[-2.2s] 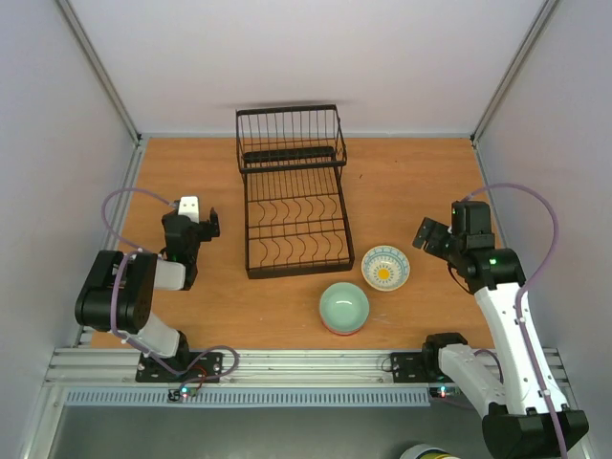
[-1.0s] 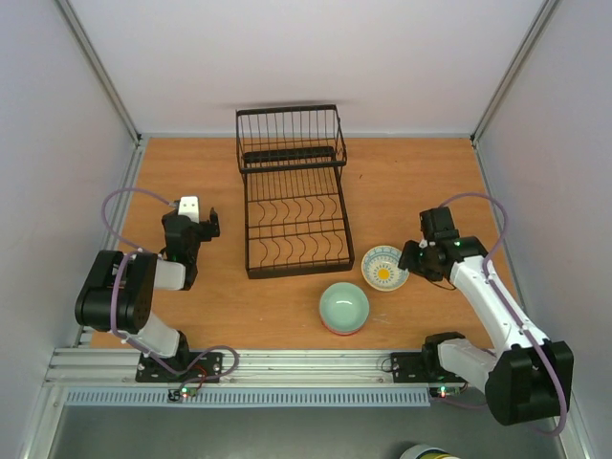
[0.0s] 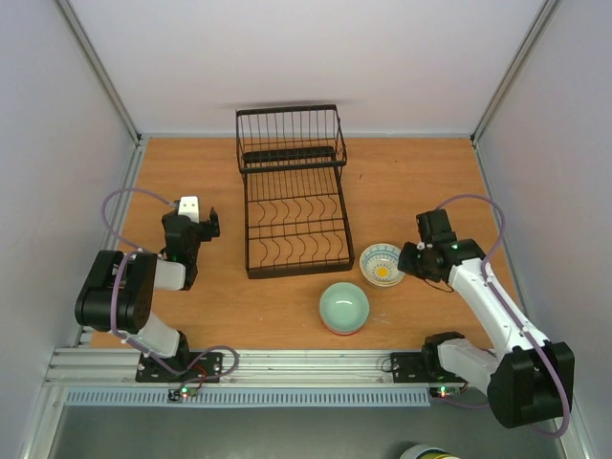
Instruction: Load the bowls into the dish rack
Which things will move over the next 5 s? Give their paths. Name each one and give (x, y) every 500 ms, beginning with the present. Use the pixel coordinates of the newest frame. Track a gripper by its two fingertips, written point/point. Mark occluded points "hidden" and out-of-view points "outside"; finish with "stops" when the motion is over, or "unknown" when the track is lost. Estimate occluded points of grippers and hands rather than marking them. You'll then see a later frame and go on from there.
blue and yellow patterned bowl: (382, 265) (387, 258) (382, 235) (342, 216) (302, 211) (283, 213) (279, 225) (277, 236) (270, 240) (264, 237) (273, 234)
robot's left gripper: (178, 209)/(213, 208) (172, 202)/(207, 200) (183, 194)/(217, 199) (220, 177)/(245, 188) (256, 203)/(272, 212) (259, 214)/(273, 221) (267, 216)/(267, 216) (272, 234)/(272, 235) (268, 235)/(268, 235) (264, 233)/(264, 233) (259, 222)/(258, 226)
robot's right gripper: (402, 254)/(402, 254) (405, 243)/(405, 243) (401, 217)/(401, 217) (350, 198)/(350, 198) (308, 187)/(308, 187) (285, 189)/(285, 189) (282, 201)/(282, 201) (269, 227)/(298, 208) (261, 240)/(285, 220) (255, 239)/(269, 227) (253, 233)/(268, 220)

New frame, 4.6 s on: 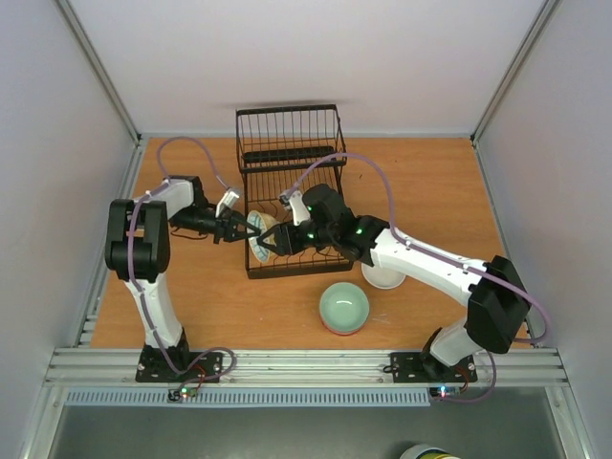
blue and yellow patterned bowl: (262, 236) (275, 234) (286, 226) (297, 214) (314, 210) hidden hidden hidden hidden (299, 204) (301, 202)
robot's left gripper: (262, 231)/(262, 231) (259, 213)/(255, 225) (246, 190)/(242, 207) (219, 168)/(241, 202) (211, 187)/(240, 202) (211, 184)/(240, 200) (213, 185)/(241, 202) (214, 186)/(242, 203) stops
robot's right gripper: (255, 237)/(267, 226) (259, 235)/(274, 221) (274, 233)/(291, 218) (280, 218)/(298, 203) (300, 215)/(320, 202) (298, 206)/(316, 193) (302, 202)/(320, 189) (303, 207)/(330, 192) (319, 208)/(351, 197) (308, 207)/(337, 193) (285, 215)/(307, 193)

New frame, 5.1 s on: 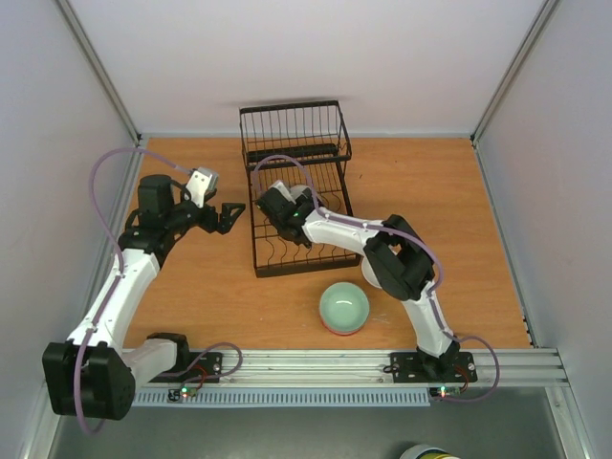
blue and yellow patterned bowl: (302, 201) (305, 201) (305, 201) (304, 200) (306, 200) (310, 202) (313, 203) (313, 203) (317, 202) stops
black wire dish rack: (300, 188) (300, 188) (300, 188) (300, 188) (301, 189) (306, 192) (309, 193) stops
robot's right gripper: (281, 213)/(302, 190) (272, 208)/(291, 185) (270, 207)/(289, 184) (272, 206)/(292, 185) (275, 207)/(295, 186) (281, 211)/(301, 189) (285, 214)/(305, 191) (286, 218)/(304, 194) (291, 213)/(304, 194) (294, 209)/(304, 194) (298, 207)/(311, 194)

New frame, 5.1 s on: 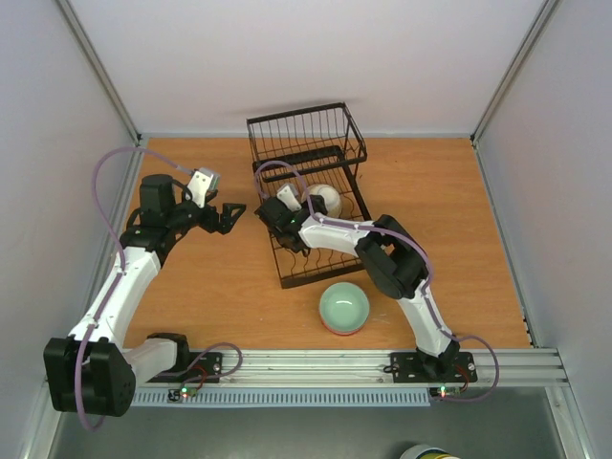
blue and yellow patterned bowl: (323, 202) (347, 207) (362, 213) (366, 214) (367, 209) (370, 208) (369, 208) (366, 212) (364, 217) (346, 219) (349, 217)
plain white bowl: hidden (408, 289) (408, 289) (409, 289) (410, 290) (412, 290) (413, 294) (414, 298) stops
black wire dish rack: (314, 195) (332, 203) (335, 203) (337, 203) (341, 203) (348, 203) (351, 204) (353, 206) stops
robot's right gripper: (300, 207)/(314, 194) (322, 212)/(337, 202) (338, 219)/(354, 210) (341, 217)/(360, 208) (334, 208)/(354, 197) (349, 205)/(369, 196) (353, 201)/(374, 193) (358, 206)/(380, 200) (367, 219)/(395, 214) (348, 224)/(375, 213) (325, 231)/(346, 214)

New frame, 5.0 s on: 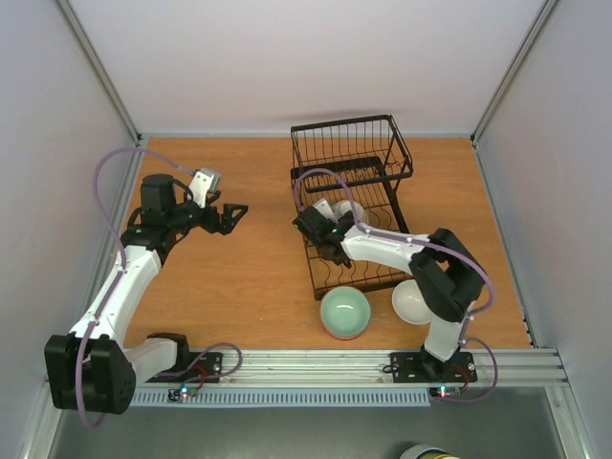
robot's right gripper: (324, 232)/(345, 214) (320, 228)/(337, 209) (324, 229)/(339, 209) (328, 221)/(335, 210) (328, 225)/(338, 212) (327, 232)/(341, 209) (329, 230)/(342, 205) (332, 216)/(338, 207) (328, 229)/(344, 204) (331, 223)/(345, 198) (333, 219)/(344, 202)

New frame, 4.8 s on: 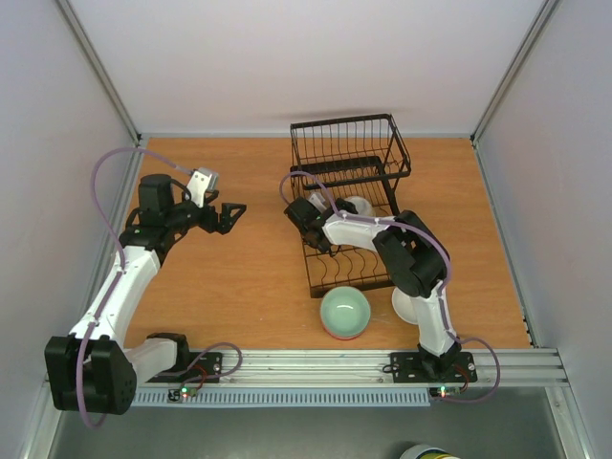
blue and yellow patterned bowl: (357, 211) (358, 213) (363, 210) (368, 209) (374, 209) (379, 210) (380, 210) hidden hidden (386, 210) (386, 210)
robot's right gripper: (332, 221)/(344, 201) (334, 221)/(347, 204) (342, 214)/(361, 199) (356, 213)/(377, 202) (358, 207)/(380, 197) (361, 202)/(383, 195) (361, 202)/(383, 195) (367, 221)/(392, 213) (367, 227)/(391, 218) (395, 234)/(395, 234) (420, 230)/(420, 230)

